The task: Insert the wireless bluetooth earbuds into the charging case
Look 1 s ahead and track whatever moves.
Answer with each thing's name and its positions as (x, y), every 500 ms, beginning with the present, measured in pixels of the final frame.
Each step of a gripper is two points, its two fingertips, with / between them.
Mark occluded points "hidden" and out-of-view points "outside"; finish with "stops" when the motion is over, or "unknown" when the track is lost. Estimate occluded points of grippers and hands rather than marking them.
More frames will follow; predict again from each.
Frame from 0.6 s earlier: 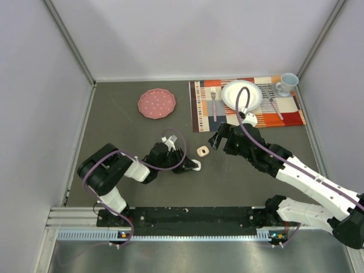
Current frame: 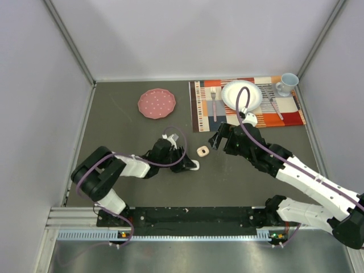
robot's left gripper: (191, 167)/(196, 165) (181, 168)/(187, 166) (157, 153)/(171, 153)
robot's right gripper: (210, 140)/(229, 144) (211, 140)/(229, 144) (225, 133)/(244, 138)

